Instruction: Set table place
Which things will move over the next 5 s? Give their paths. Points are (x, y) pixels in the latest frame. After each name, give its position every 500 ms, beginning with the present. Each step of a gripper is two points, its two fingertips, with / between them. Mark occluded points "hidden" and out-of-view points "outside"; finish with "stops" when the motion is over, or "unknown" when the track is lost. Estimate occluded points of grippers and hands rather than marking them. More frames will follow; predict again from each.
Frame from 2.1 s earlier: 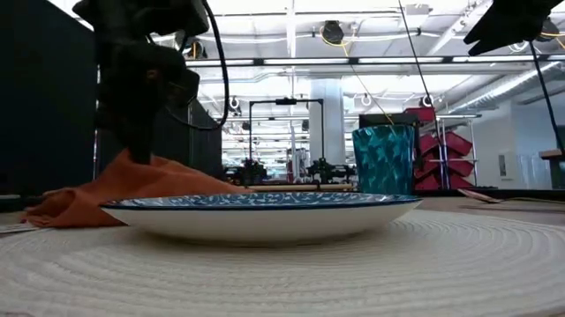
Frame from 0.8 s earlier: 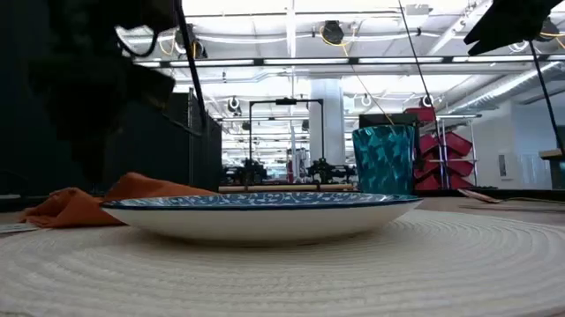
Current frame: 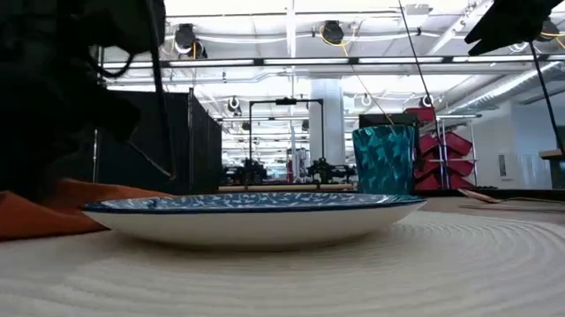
orange cloth napkin: (66, 210) (60, 213) (60, 213) (60, 213) (60, 213) (60, 213) (60, 214) (60, 214) (61, 213) (60, 206) (55, 194)
left gripper: (26, 204)/(37, 201) (92, 142)/(101, 138) (101, 137)/(113, 134) (94, 148)/(111, 144) (71, 170)/(92, 165) (68, 184)/(91, 178) (82, 191)/(103, 185) (96, 194)/(113, 190) (101, 195)/(113, 191) (96, 188)/(103, 185) (81, 172)/(87, 169)
right gripper: (464, 41)/(468, 55) (464, 41)/(468, 55) (471, 46)/(473, 61) (473, 54)/(474, 68) stops

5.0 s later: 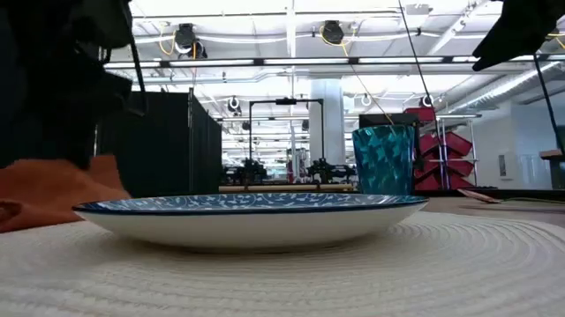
orange cloth napkin: (55, 194) (50, 200) (44, 207) (41, 210) stops
left gripper: (81, 172)/(87, 169) (58, 181)/(65, 178) (34, 189)/(43, 187) (33, 168)/(43, 165) (47, 126)/(58, 122) (78, 95)/(90, 90) (177, 106)/(185, 99) (252, 122)/(259, 116) (294, 146)/(298, 143) (324, 162)/(328, 160) (329, 164)/(332, 161)
right gripper: (471, 55)/(472, 70) (472, 55)/(472, 70) (472, 55)/(472, 70) (473, 55)/(473, 70) (475, 55)/(473, 70) (471, 56)/(470, 72) (446, 63)/(452, 78) (428, 74)/(438, 87) (417, 90)/(428, 100) (409, 98)/(420, 106) (405, 93)/(415, 103)

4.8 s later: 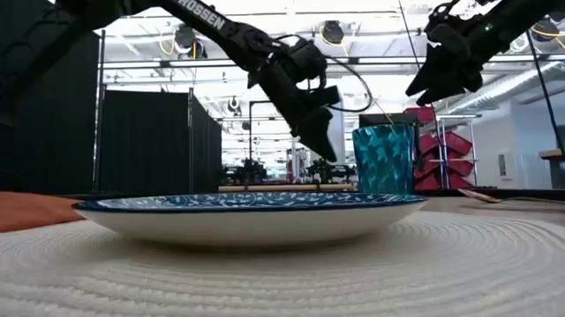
left gripper: (333, 163)/(336, 160) (322, 165)/(326, 163) (334, 172)/(338, 170) (341, 180)/(346, 177) (343, 189)/(347, 187) (344, 184)/(349, 181) (344, 177)/(349, 174) (352, 171)/(357, 168) (358, 166)/(363, 162) (352, 166)/(356, 163) (346, 166)/(349, 164)
right gripper: (406, 94)/(417, 104) (403, 91)/(413, 102) (400, 84)/(408, 97) stops

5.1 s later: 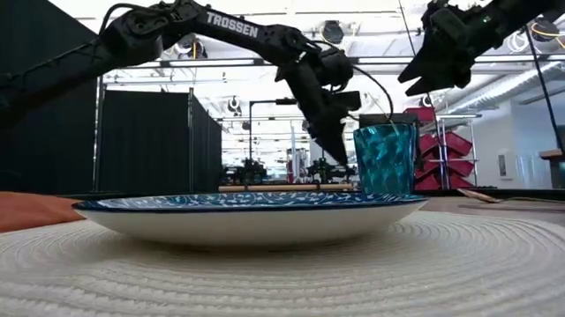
left gripper: (344, 166)/(348, 164) (333, 171)/(336, 169) (330, 170)/(334, 167) (333, 164)/(337, 161) (337, 158)/(340, 154) (346, 163)/(351, 160) (352, 174)/(357, 171) (349, 189)/(354, 187) (349, 194)/(354, 191) (349, 179)/(354, 176) (339, 160)/(344, 156)
right gripper: (398, 81)/(406, 94) (396, 76)/(404, 91) (396, 74)/(402, 90) (396, 74)/(402, 90) (396, 74)/(402, 90) (396, 74)/(402, 90) (396, 74)/(402, 90) (396, 73)/(402, 90) (398, 75)/(404, 92) (402, 83)/(410, 99) (405, 102)/(415, 114)

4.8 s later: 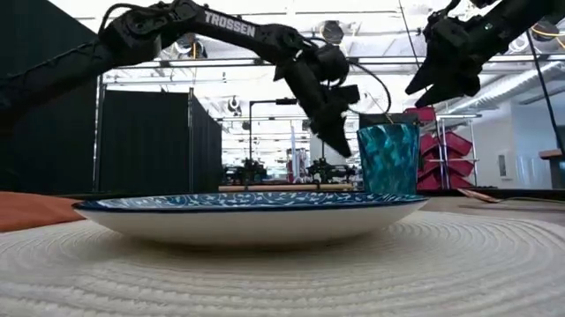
left gripper: (346, 158)/(351, 155) (328, 163)/(333, 158) (313, 129)/(318, 122) (309, 126)/(314, 120) (310, 122)/(315, 117) (314, 133)/(319, 127) (322, 149)/(327, 145) (329, 166)/(334, 162) (325, 163)/(330, 159) (297, 170)/(301, 167) (273, 179)/(277, 176)
right gripper: (406, 92)/(416, 106) (403, 116)/(413, 128) (406, 151)/(420, 159) (403, 168)/(418, 176) (399, 178)/(415, 184) (393, 156)/(407, 163) (386, 116)/(396, 124) (379, 76)/(384, 85) (376, 75)/(379, 79) stops

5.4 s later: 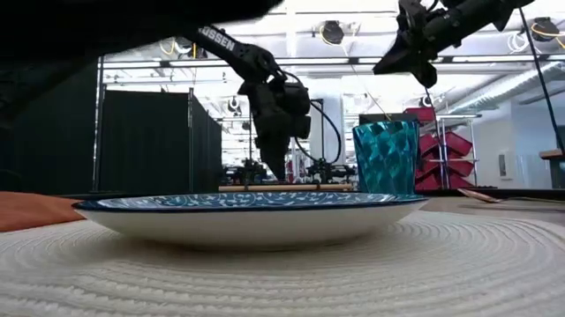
left gripper: (281, 182)/(285, 180) (282, 187)/(287, 184) (282, 175)/(285, 172) (275, 179)/(278, 177) (273, 192)/(276, 190) (281, 186)/(285, 184) (287, 161)/(290, 158) (275, 136)/(279, 133) (264, 110)/(268, 107) (247, 88)/(252, 84) (245, 88)/(248, 84)
right gripper: (373, 70)/(374, 74) (370, 66)/(373, 70) (377, 77)/(380, 80) (387, 92)/(390, 95) (386, 92)/(390, 96) (386, 93)/(390, 97) (386, 103)/(393, 107) (388, 131)/(403, 135) (390, 160)/(414, 164) (394, 179)/(418, 183) (328, 182)/(344, 186)

